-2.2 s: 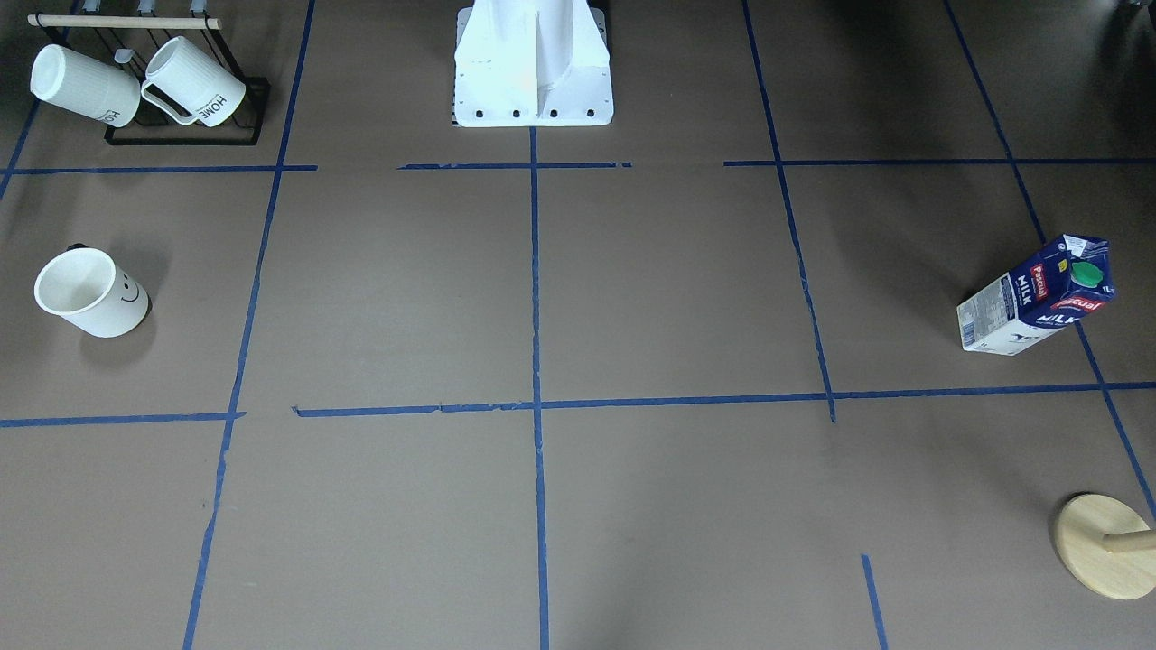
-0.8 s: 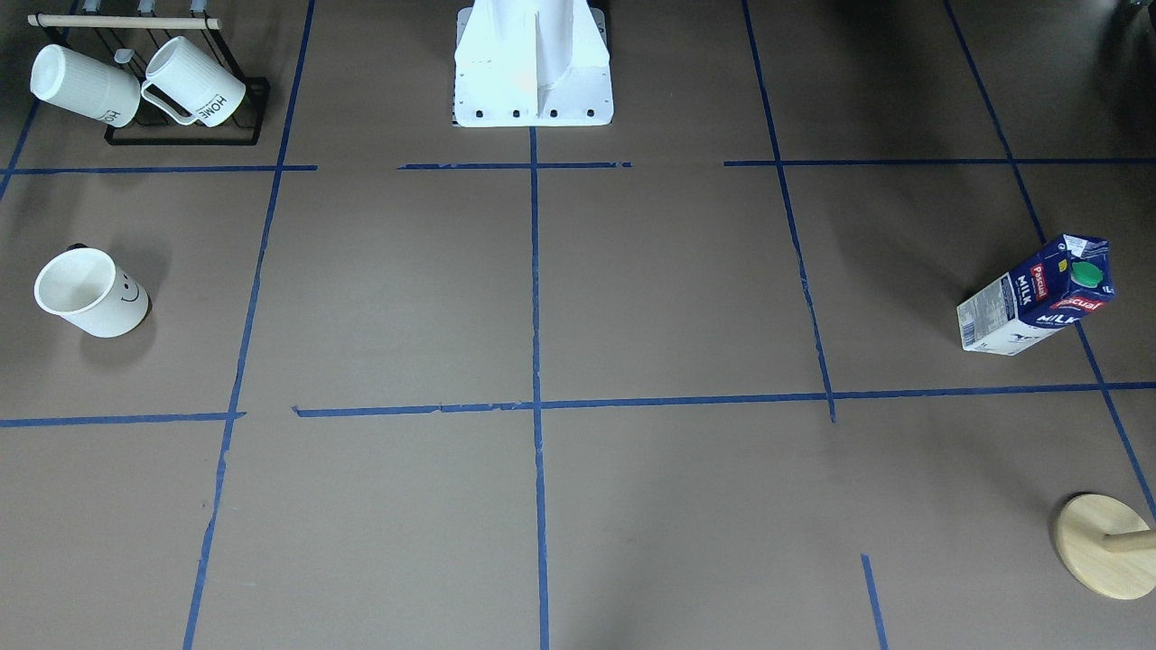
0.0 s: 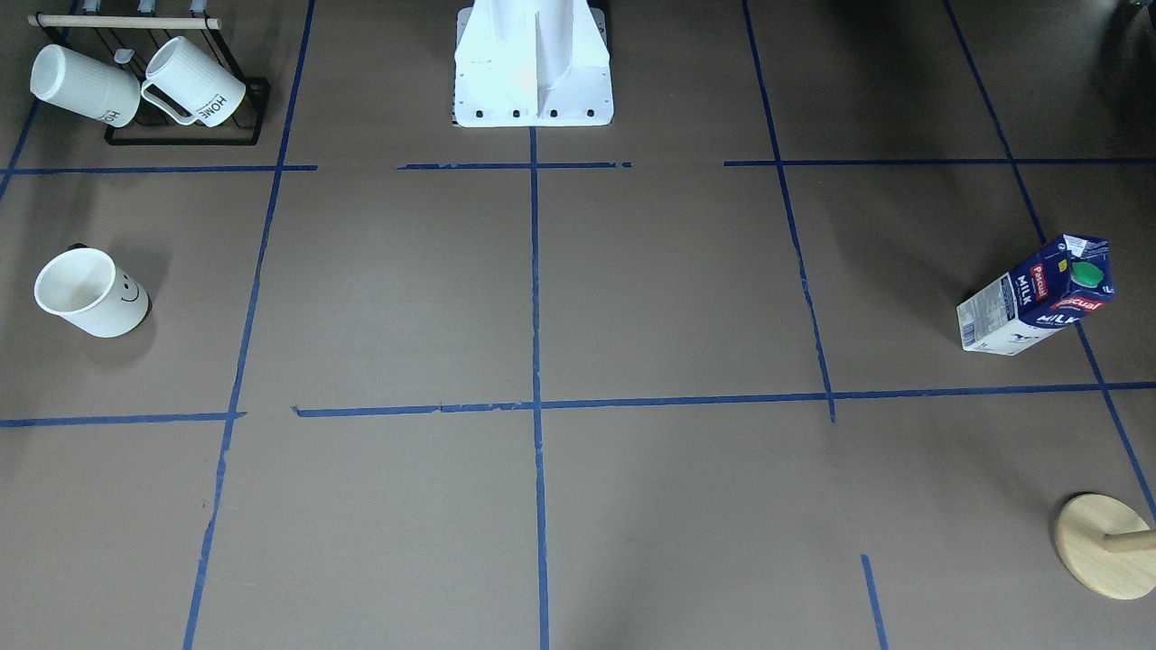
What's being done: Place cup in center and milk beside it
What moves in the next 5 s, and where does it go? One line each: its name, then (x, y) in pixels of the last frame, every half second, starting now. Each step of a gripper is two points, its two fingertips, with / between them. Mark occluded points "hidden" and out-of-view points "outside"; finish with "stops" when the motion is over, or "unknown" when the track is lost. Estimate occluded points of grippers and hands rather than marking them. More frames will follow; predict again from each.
white mug with black handle: (92, 292) (92, 292) (92, 292) (92, 292) (92, 292) (137, 291) (193, 289) (298, 303) (424, 332) (468, 340) (482, 340)
robot's right gripper: outside outside (42, 268)/outside (70, 286)/(2, 289) (76, 294)/(26, 295) (60, 295)/(55, 295) (66, 277)/(61, 278) (270, 297)/(265, 297) (406, 325)/(402, 324) (461, 333)/(457, 331) (479, 327)/(474, 325)

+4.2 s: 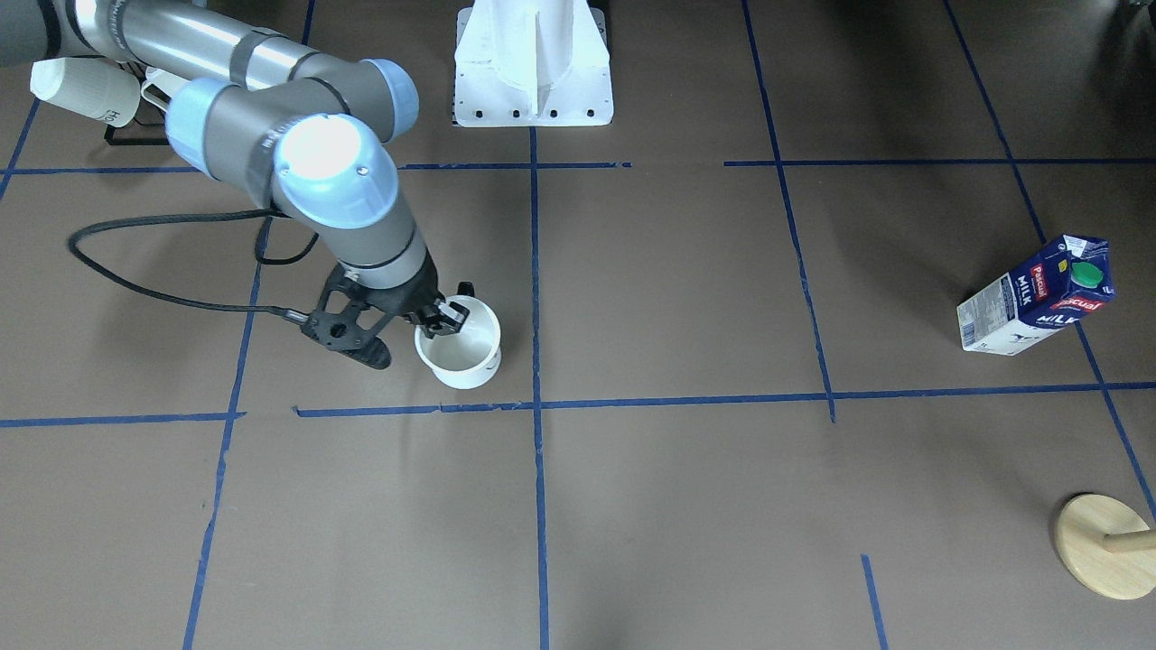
white mug with black handle: (459, 339) (473, 340) (488, 341) (503, 341) stops
robot's left gripper: outside outside outside outside outside outside/(1119, 213) (1142, 238)/(1071, 233) (1127, 258)/(1058, 254) (1103, 266)/(1035, 261) (1091, 270)/(1029, 266) (1080, 272)/(1049, 271)
robot's right gripper: (431, 330)/(426, 328) (472, 330)/(468, 328) (483, 326)/(472, 322) (504, 330)/(448, 308) (459, 333)/(396, 309) (335, 318)/(269, 299) (240, 300)/(164, 285) (164, 289)/(87, 276) (94, 283)/(16, 272) (71, 283)/outside outside

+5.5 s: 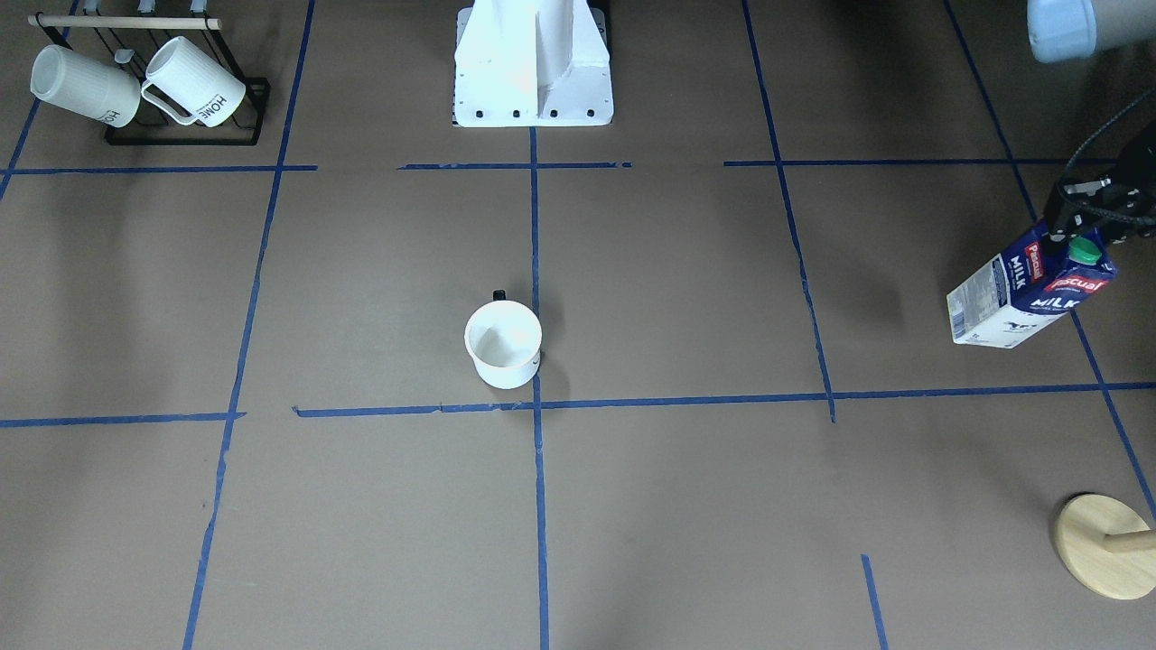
blue and white milk carton: (1030, 287) (904, 281) (778, 275) (669, 274) (627, 291) (586, 307) (573, 312) stops
robot's left gripper: (1074, 250)/(1039, 249) (955, 234)/(920, 236) (752, 226)/(719, 230) (660, 249)/(626, 254) (602, 283)/(569, 290) (588, 285)/(556, 291) (590, 287)/(547, 296) (606, 281)/(531, 296) (675, 254)/(596, 268) (841, 230)/(758, 239) (998, 195)/(909, 199)

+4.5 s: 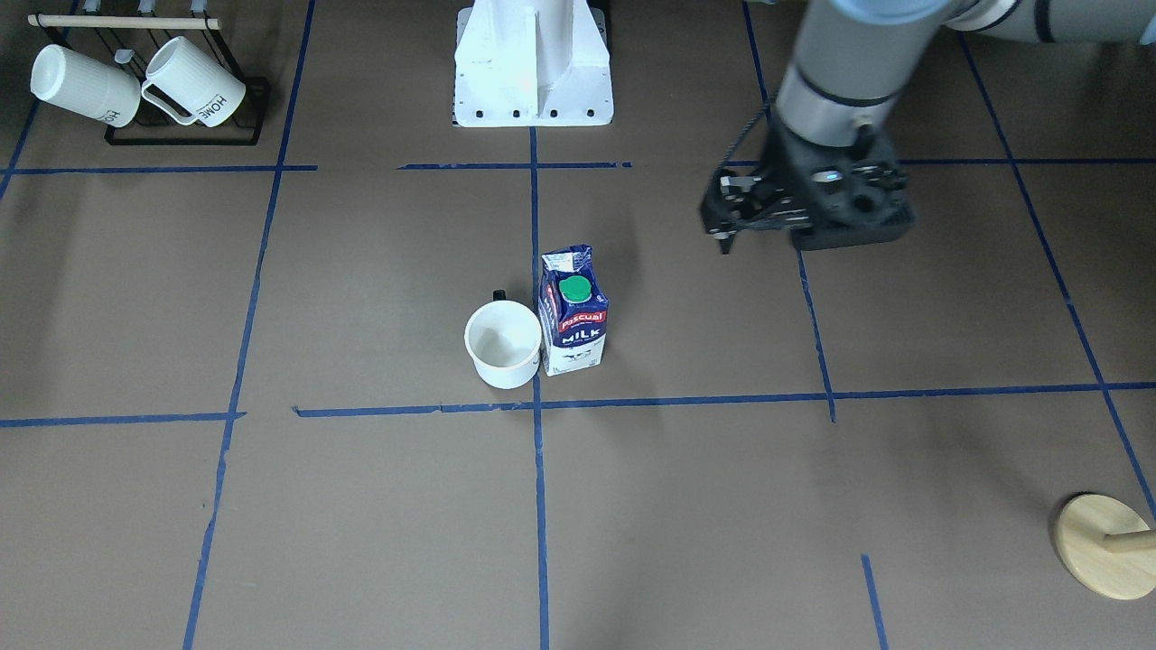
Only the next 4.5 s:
robot's left gripper: (834, 231)/(751, 241) (990, 196)/(901, 200) outside/(1065, 177) outside outside outside outside stops

